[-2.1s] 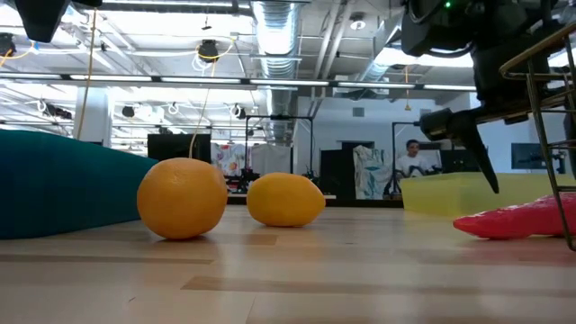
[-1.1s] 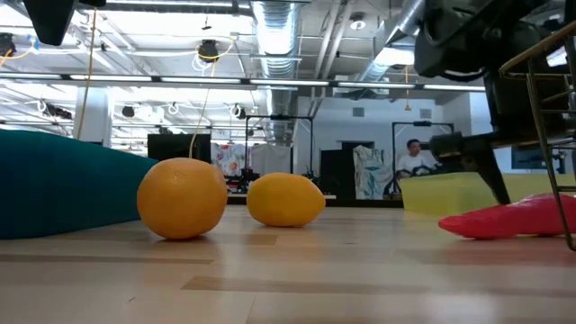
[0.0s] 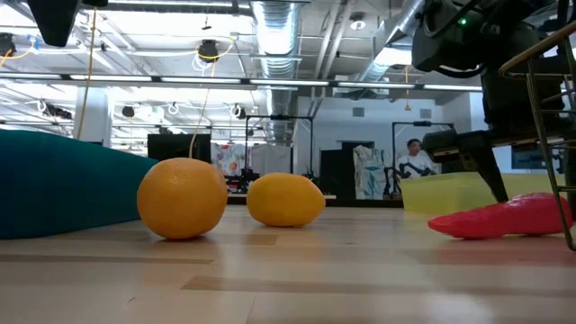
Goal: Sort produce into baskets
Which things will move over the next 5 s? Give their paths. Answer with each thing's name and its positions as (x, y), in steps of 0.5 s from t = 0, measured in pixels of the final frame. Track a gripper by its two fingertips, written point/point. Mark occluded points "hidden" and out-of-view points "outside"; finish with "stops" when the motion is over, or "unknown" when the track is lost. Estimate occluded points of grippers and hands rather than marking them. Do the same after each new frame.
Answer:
red chili pepper: (505, 216) (465, 185) (411, 143) (357, 101) (312, 48) (297, 30) (295, 28) (256, 22) (200, 16) hidden hidden
robot's left gripper: (57, 44)/(39, 1) (60, 45)/(42, 2) (68, 46)/(47, 5) (196, 40)/(199, 15) (284, 30)/(292, 17) (286, 37)/(291, 25) (288, 33)/(289, 30) (275, 29)/(274, 21) outside outside outside
robot's right gripper: outside/(513, 220) (566, 219)/(528, 219) (520, 192)/(488, 193) (421, 124)/(398, 126) (360, 73)/(341, 75) (344, 59)/(327, 61) (343, 57)/(325, 59) (349, 53)/(319, 59) stops

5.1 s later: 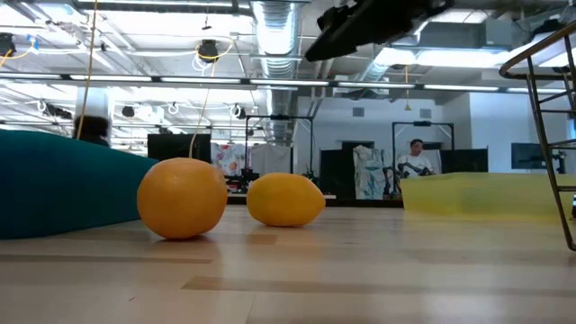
yellow lemon: (285, 200) (285, 200) (285, 200) (285, 200) (285, 200) (285, 200) (291, 200) (298, 201) (309, 201) (333, 197) (387, 122)
robot's left gripper: outside outside outside outside outside (12, 1)/outside (26, 6)/outside (31, 8)/outside (42, 12)/outside (79, 21)/outside (135, 34)/(121, 10)
robot's right gripper: (339, 47)/(312, 57) (301, 109)/(290, 121) (287, 131)/(283, 144) (285, 130)/(283, 143) (288, 153)/(286, 163) (285, 169)/(284, 178) (289, 194)/(287, 198) (300, 207)/(297, 209) (324, 219)/(318, 222) (323, 193)/(318, 198) (352, 108)/(344, 120)

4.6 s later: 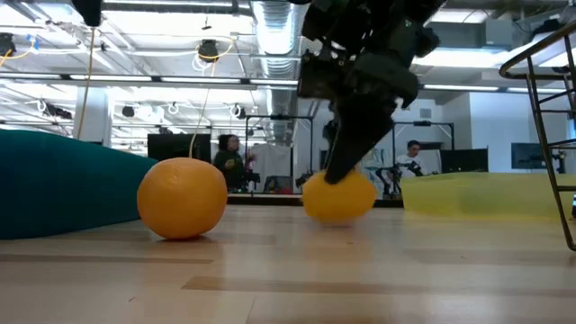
yellow lemon: (338, 195) (399, 103) (476, 14) hidden hidden hidden hidden hidden hidden hidden hidden
round orange: (182, 198) (182, 198) (182, 198) (182, 198) (182, 198) (182, 198) (182, 198) (184, 198) (272, 110) (402, 22) (521, 1)
robot's left gripper: (90, 24)/outside (146, 37)/(133, 13) (212, 42)/(210, 18) (227, 44)/(230, 21) (226, 41)/(236, 13) (174, 82)/(202, 39) (159, 152)/(211, 136) (173, 204)/(224, 203) (212, 181)/(238, 174) (394, 18)/outside outside
robot's right gripper: (327, 180)/(322, 186) (367, 91)/(359, 105) outside/(444, 24) outside outside outside outside outside outside outside outside

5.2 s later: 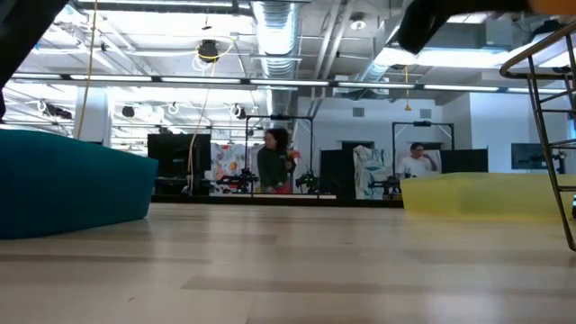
round orange: (558, 1) (564, 49) hidden hidden hidden hidden hidden hidden hidden hidden hidden
robot's left gripper: outside (549, 11)/outside outside outside outside (182, 23)/(182, 23) (149, 38)/(149, 38) (151, 59)/(151, 59) stops
robot's right gripper: outside outside outside outside/(437, 9) (441, 40)/(441, 41) (441, 91)/(439, 92) (451, 103)/(450, 104) (454, 83)/(452, 84) (452, 85)/(451, 87) (450, 76)/(448, 78) (456, 85)/(454, 87)

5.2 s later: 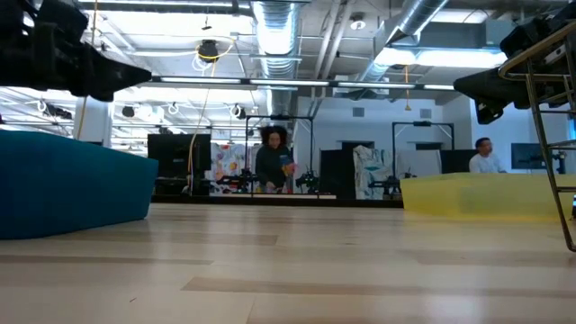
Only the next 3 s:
robot's left gripper: (150, 74)/(150, 74) (129, 66)/(129, 66) (125, 65)/(124, 65) stops

